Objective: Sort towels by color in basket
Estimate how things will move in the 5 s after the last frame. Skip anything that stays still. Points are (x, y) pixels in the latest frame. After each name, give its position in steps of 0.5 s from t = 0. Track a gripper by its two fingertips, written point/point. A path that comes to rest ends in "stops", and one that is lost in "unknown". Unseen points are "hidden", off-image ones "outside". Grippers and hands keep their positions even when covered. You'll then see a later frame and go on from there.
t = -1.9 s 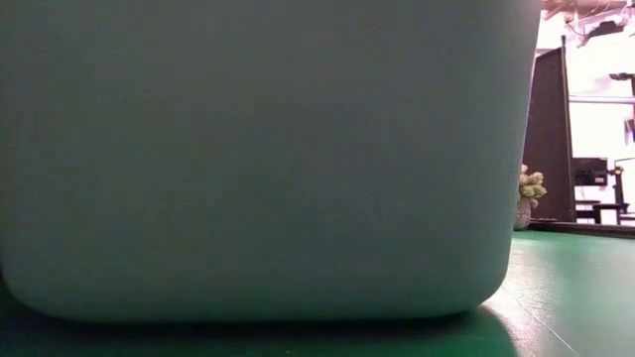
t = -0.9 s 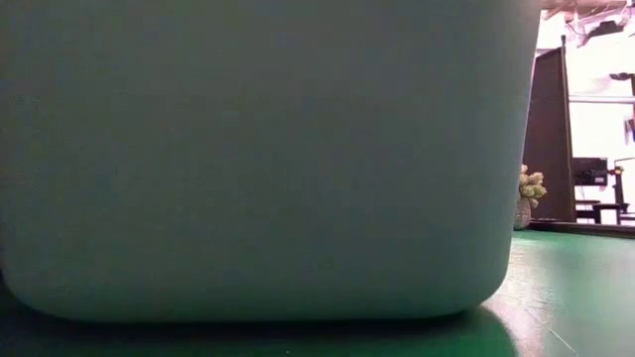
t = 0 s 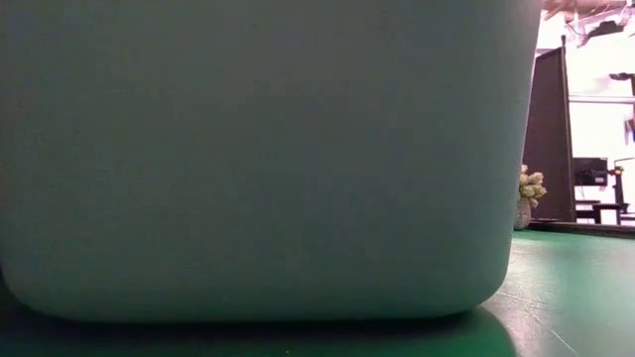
white towel: hidden (541, 129) (551, 20) (511, 139) (516, 164) (506, 198) hidden hidden hidden hidden hidden

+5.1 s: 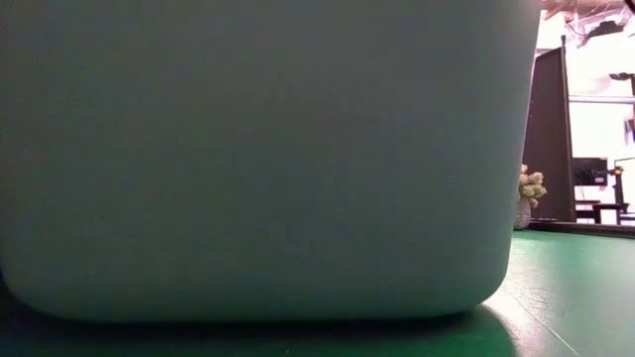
mint green basket: (264, 144) (265, 144) (265, 144) (265, 144) (268, 144) (274, 144) (274, 144) (274, 144) (274, 144) (295, 143) (310, 142)

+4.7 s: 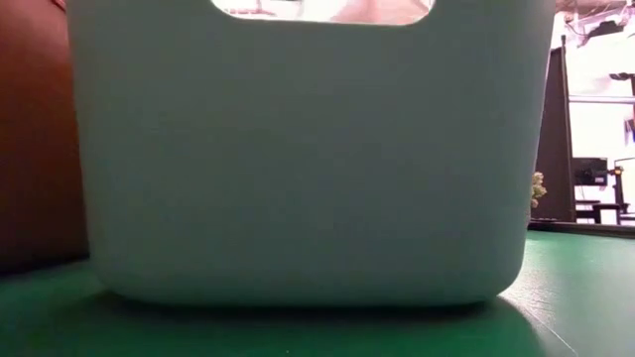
mint green basket: (310, 142) (310, 142) (356, 139) (368, 139) stops
white towel: (357, 50) (357, 58) (385, 79) stops
dark gray towel: hidden hidden (189, 210) (189, 210) (189, 210) (189, 210) (189, 207) (165, 121) (134, 25) (87, 4) (124, 16)
right gripper: outside outside (290, 56)/(306, 58) (320, 28)/(353, 34) (329, 19)/(373, 21) (326, 23)/(372, 16) (334, 15)/(371, 8) (337, 13)/(372, 5) (325, 26)/(375, 16) (347, 12)/(387, 34) (349, 12)/(390, 34)
left gripper: outside outside outside (179, 69)/(213, 55) (181, 111)/(216, 99) (193, 169)/(222, 162) (202, 171)/(215, 168) outside outside outside outside

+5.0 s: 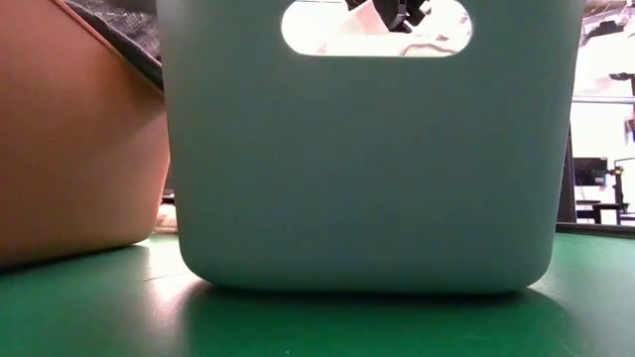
dark gray towel: (124, 16) (124, 18) (124, 20) (124, 23) (134, 26) (153, 28) (172, 32) (168, 37) (142, 43) stops

